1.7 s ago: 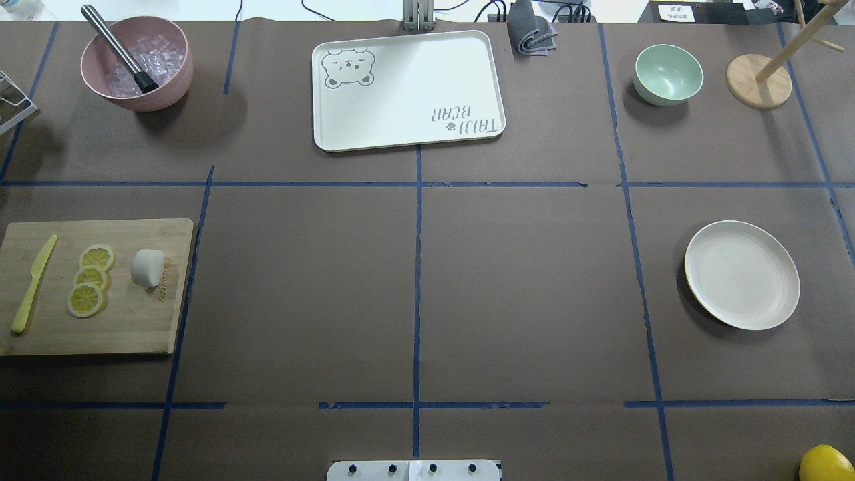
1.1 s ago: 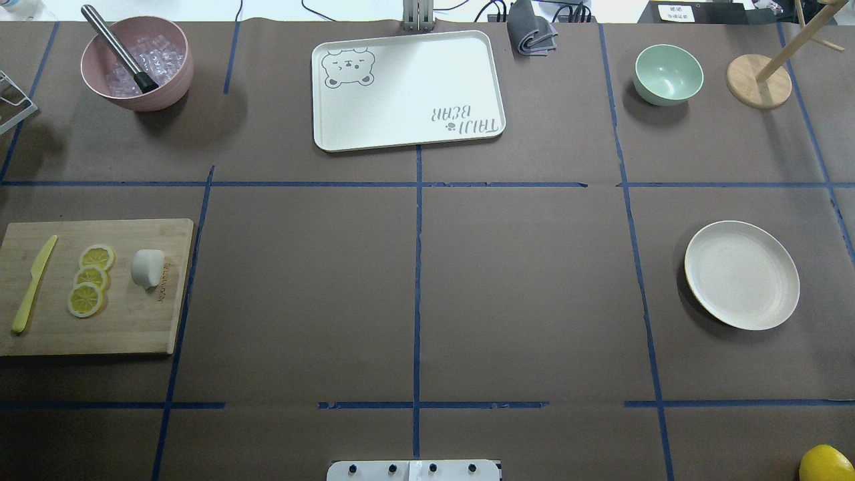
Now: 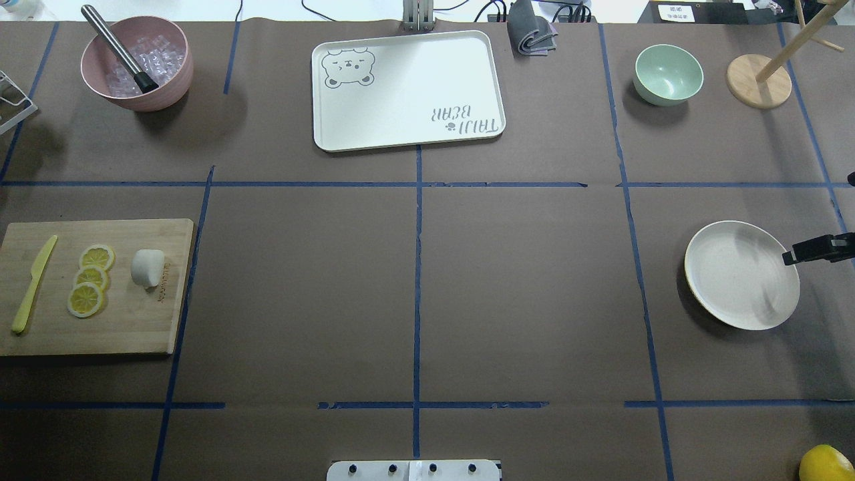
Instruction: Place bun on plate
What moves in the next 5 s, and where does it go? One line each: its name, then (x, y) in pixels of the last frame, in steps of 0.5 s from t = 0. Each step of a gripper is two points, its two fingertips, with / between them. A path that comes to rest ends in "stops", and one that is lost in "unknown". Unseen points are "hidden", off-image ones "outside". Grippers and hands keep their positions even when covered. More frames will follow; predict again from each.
round white plate: (741, 275) (739, 275) (734, 279) (697, 268) (618, 249) (519, 257) (419, 265) (406, 266) stops
robot's right gripper: (787, 258)/(829, 255) (774, 277)/(806, 274) (779, 283)/(784, 282) (752, 261)/(754, 261) (650, 221)/(652, 221) (516, 237)/(518, 236) (460, 258)/(464, 258) (445, 253)/(477, 254) (506, 209)/(552, 211) (653, 172)/(699, 163) (828, 180)/outside

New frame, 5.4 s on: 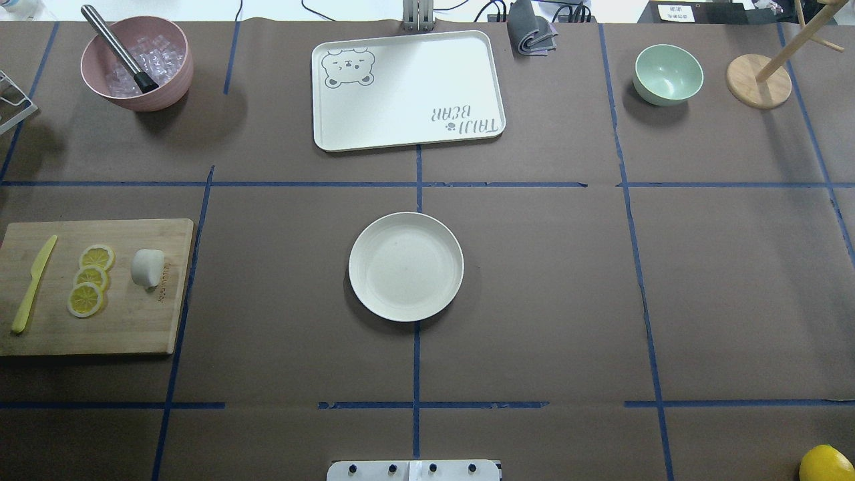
small white bun: (148, 267) (148, 267) (148, 267) (148, 267) (148, 267) (167, 262) (201, 252) (235, 242) (307, 243) (413, 256) (422, 264)
robot's left gripper: outside outside outside/(13, 191) (68, 225)/(118, 228) (106, 257)/(155, 264) (127, 263)/(174, 271) (147, 267)/(168, 270) (196, 243)/(211, 245) (309, 243)/(325, 241) (407, 258)/(422, 255) (413, 267)/(437, 263)

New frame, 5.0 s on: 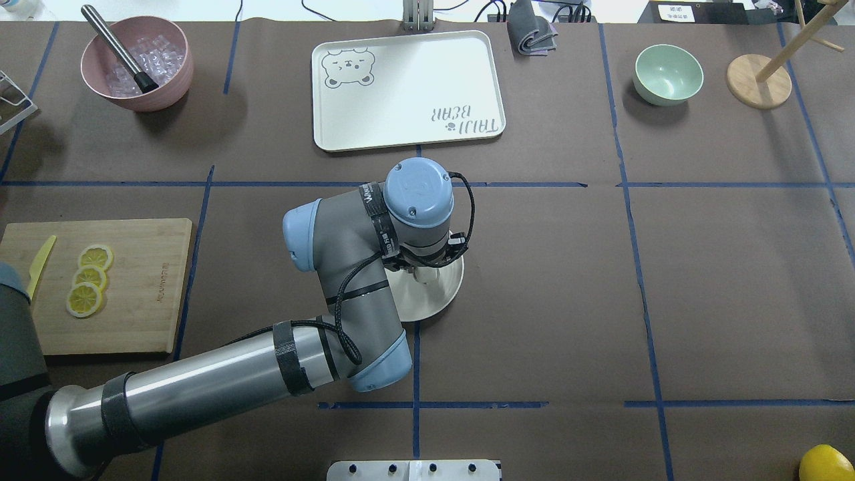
robot's left gripper: (413, 267)/(438, 262) (393, 251)/(444, 244) (237, 217)/(294, 223) (10, 169)/(64, 189) outside outside outside stops

